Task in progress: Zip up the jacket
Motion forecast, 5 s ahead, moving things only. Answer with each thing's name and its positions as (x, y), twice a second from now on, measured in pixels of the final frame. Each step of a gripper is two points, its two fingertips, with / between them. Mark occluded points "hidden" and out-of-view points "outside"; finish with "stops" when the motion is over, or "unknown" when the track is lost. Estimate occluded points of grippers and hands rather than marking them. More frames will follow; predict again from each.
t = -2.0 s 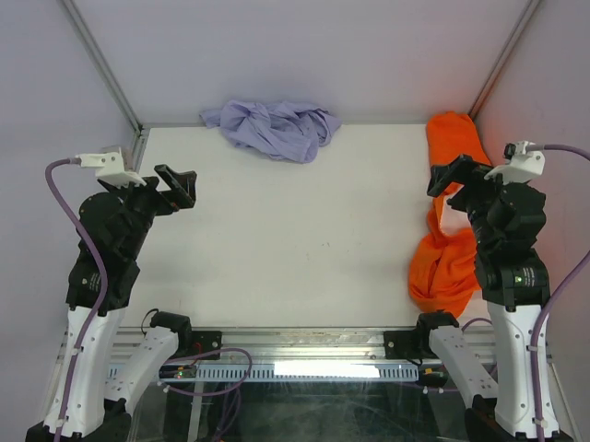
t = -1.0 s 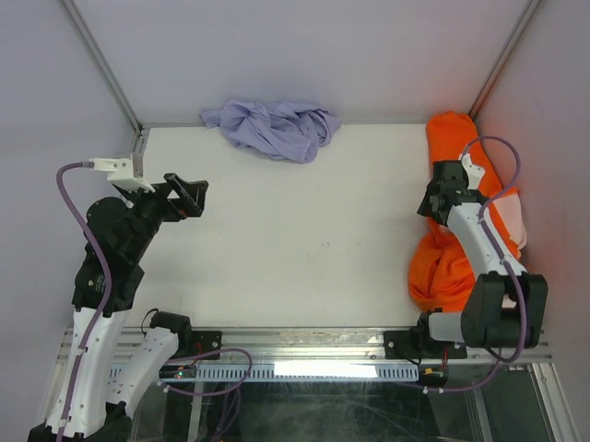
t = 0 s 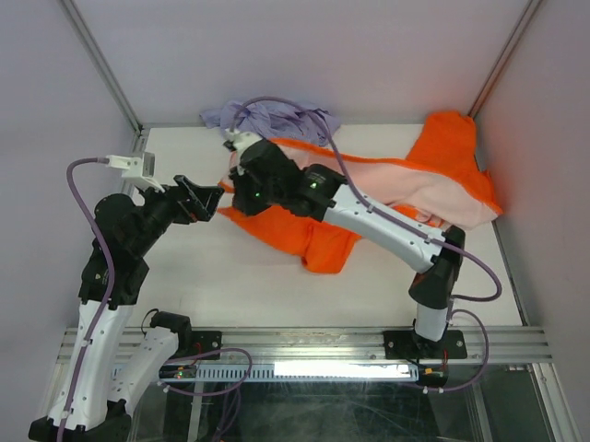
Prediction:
orange jacket with pink lining: (361, 191) (347, 197) (345, 197) (345, 197) (333, 171) (309, 125) (315, 193) (326, 214) (326, 214) (323, 211) (318, 204)
crumpled lavender garment: (274, 129) (274, 129) (274, 129) (274, 129) (274, 129) hidden (263, 129) stops
robot's left gripper: (193, 187)/(222, 186) (200, 190)/(229, 189) (242, 179)/(268, 180) (289, 155)/(311, 168) (300, 170)/(301, 171) (172, 93)/(173, 93) (224, 219)/(235, 219) (226, 206)/(254, 202) (260, 194)/(283, 189) (286, 195)/(289, 194) (240, 154)/(240, 154)
robot's right gripper: (239, 202)/(239, 202) (321, 214)/(349, 209) (372, 202)/(396, 221) (370, 213)/(378, 222) (391, 194)/(391, 194) (447, 56)/(447, 56) (410, 73)/(419, 74) (380, 161)/(407, 166) (365, 223)/(388, 234) (356, 238)/(373, 253) (380, 200)/(380, 200)

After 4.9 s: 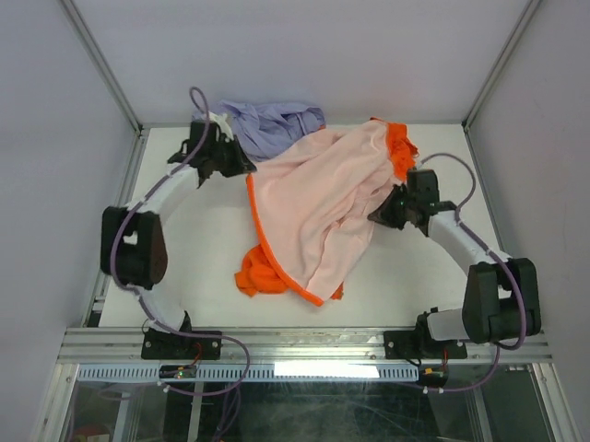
orange jacket with pink lining: (319, 208) (309, 179) (302, 193) (302, 205) (302, 208) (295, 206) (295, 206) (295, 206) (294, 184) (291, 155) (287, 184)
crumpled lavender garment: (263, 129) (247, 128) (241, 131) (239, 131) (239, 132) (239, 132) (239, 132) (239, 132) (235, 133) (228, 135) (227, 136)
robot's left gripper: (256, 170)/(256, 169) (170, 128)/(170, 128) (232, 207)/(232, 207) (257, 225)/(257, 225) (255, 224)/(255, 224) (230, 180)/(230, 180) (229, 172)/(230, 172) (229, 179)/(230, 179) (220, 168)/(220, 168) (159, 48)/(160, 48) (200, 65)/(200, 65)
robot's right gripper: (372, 217)/(372, 217) (401, 135)/(401, 135) (319, 201)/(339, 197) (368, 220)/(387, 222) (368, 218)/(381, 220) (385, 197)/(385, 197) (366, 214)/(382, 212) (356, 215)/(368, 211) (382, 209)/(382, 209) (452, 69)/(452, 69) (402, 85)/(402, 85)

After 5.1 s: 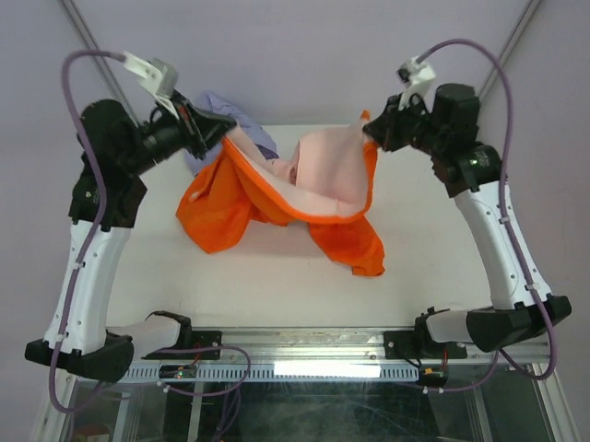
orange jacket with pink lining: (286, 192) (281, 212) (280, 216) (279, 217) (279, 217) (279, 217) (279, 217) (281, 221) (286, 230) stops
robot's left gripper: (235, 119)/(235, 119) (285, 269)/(289, 271) (227, 216)/(250, 210) (181, 206)/(197, 187) (192, 213)/(205, 195) (197, 220)/(210, 202) (205, 212)/(215, 201) (245, 161)/(246, 161) (317, 278)/(322, 286) (267, 216)/(293, 225) (251, 215)/(254, 215)
robot's right gripper: (366, 128)/(366, 128) (327, 268)/(327, 268) (317, 254)/(334, 247) (313, 258)/(333, 250) (328, 253)/(356, 242) (333, 217)/(362, 215) (333, 220)/(361, 219) (342, 209)/(370, 211) (348, 195)/(373, 202) (340, 201)/(363, 207) (352, 196)/(353, 196)

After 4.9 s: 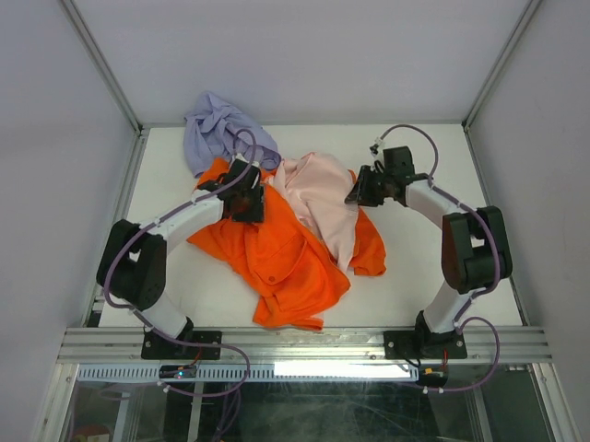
orange jacket with pink lining: (288, 233) (300, 209) (279, 221) (277, 220) (273, 218) stops
robot's left gripper: (250, 219)/(261, 219) (212, 181)/(213, 181) (209, 180)/(219, 180) (235, 196)/(253, 193) (296, 220)/(317, 224) (297, 225)/(319, 230) (297, 219)/(313, 220) (299, 201)/(313, 200) (280, 199)/(299, 198) (249, 257)/(268, 254) (211, 259)/(221, 252)
robot's right gripper: (347, 200)/(351, 201) (387, 162)/(387, 162) (295, 198)/(302, 194) (315, 219)/(338, 209) (340, 248)/(365, 245) (342, 241)/(367, 241) (337, 251)/(337, 251) (304, 294)/(310, 290) (309, 276)/(329, 265) (311, 266)/(331, 260) (330, 249)/(351, 249)

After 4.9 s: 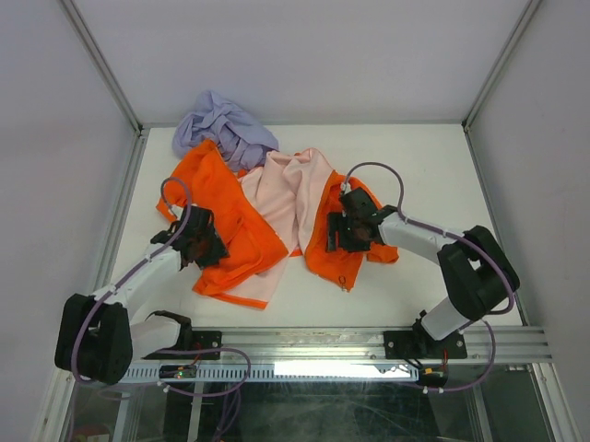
robot's left gripper: (216, 261)/(226, 255) (224, 238)/(242, 228) (294, 266)/(313, 262) (314, 262)/(317, 262) (303, 227)/(304, 227) (308, 232)/(308, 232) (314, 235)/(314, 235) (297, 222)/(311, 228) (294, 244)/(304, 249) (305, 247)/(305, 247) (300, 228)/(300, 228)
robot's right gripper: (328, 249)/(348, 249) (338, 253)/(357, 251) (341, 259)/(359, 258) (339, 257)/(357, 255) (322, 255)/(339, 251) (312, 259)/(327, 251) (310, 255)/(319, 250) (310, 253)/(310, 253) (308, 253)/(308, 253) (310, 247)/(316, 245) (316, 237)/(330, 226)

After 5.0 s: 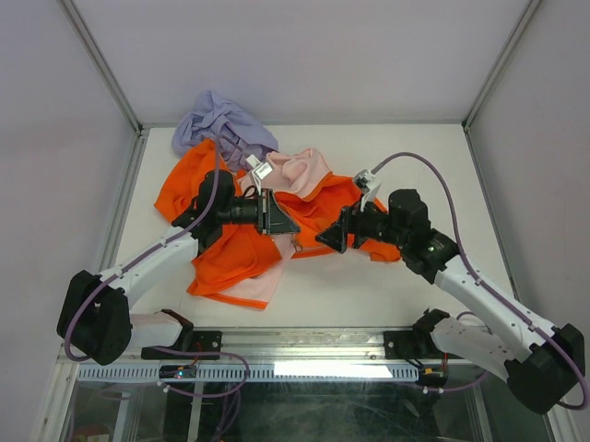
robot's left gripper: (300, 228)/(300, 228) (301, 231)/(301, 231) (303, 230)/(303, 230) (303, 229)/(303, 229) (286, 232)/(294, 235) (297, 240)/(304, 239) (304, 235)/(304, 235) (288, 254)/(292, 253) (279, 235)/(295, 237) (287, 218)/(303, 234) (300, 211)/(309, 224)
robot's right gripper: (316, 237)/(330, 226) (303, 239)/(309, 234) (299, 240)/(304, 235) (299, 238)/(299, 238) (303, 231)/(303, 231) (304, 224)/(304, 224) (306, 224)/(306, 224) (313, 221)/(313, 221) (313, 219)/(313, 219) (314, 213)/(314, 213) (313, 213)/(313, 213)

